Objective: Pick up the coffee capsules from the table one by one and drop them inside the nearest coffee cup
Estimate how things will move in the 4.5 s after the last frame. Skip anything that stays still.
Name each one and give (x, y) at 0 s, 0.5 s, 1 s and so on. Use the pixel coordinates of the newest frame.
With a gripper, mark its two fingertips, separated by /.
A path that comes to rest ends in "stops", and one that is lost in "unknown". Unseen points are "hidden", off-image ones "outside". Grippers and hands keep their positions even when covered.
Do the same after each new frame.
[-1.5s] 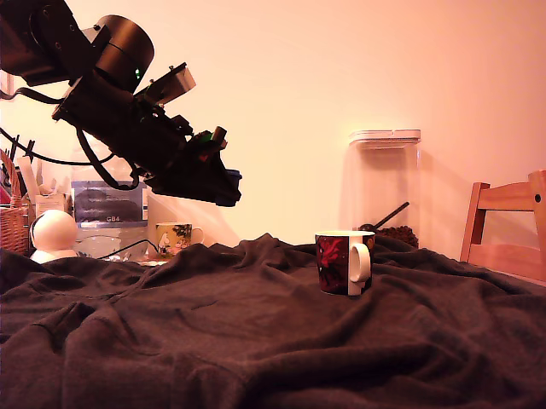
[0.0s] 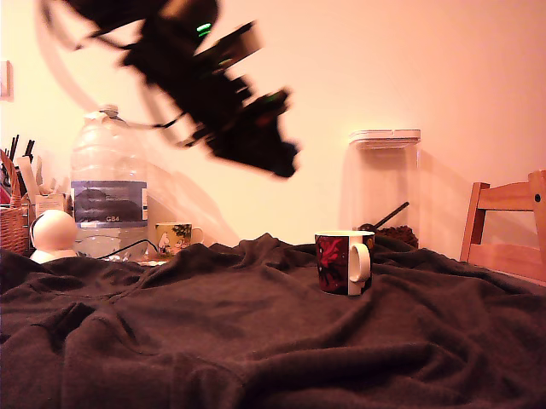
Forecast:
blue coffee capsule: (288, 157) (324, 172) (338, 185) (336, 213) (335, 218) hidden hidden hidden hidden hidden
gripper: (279, 172)/(292, 170) (321, 189)/(334, 187) (333, 203)/(345, 202) (329, 229)/(341, 229) (329, 228)/(341, 229) (326, 222)/(350, 224) (327, 221)/(351, 223) (337, 138)/(339, 138) (314, 38)/(314, 38) (244, 16)/(244, 16)

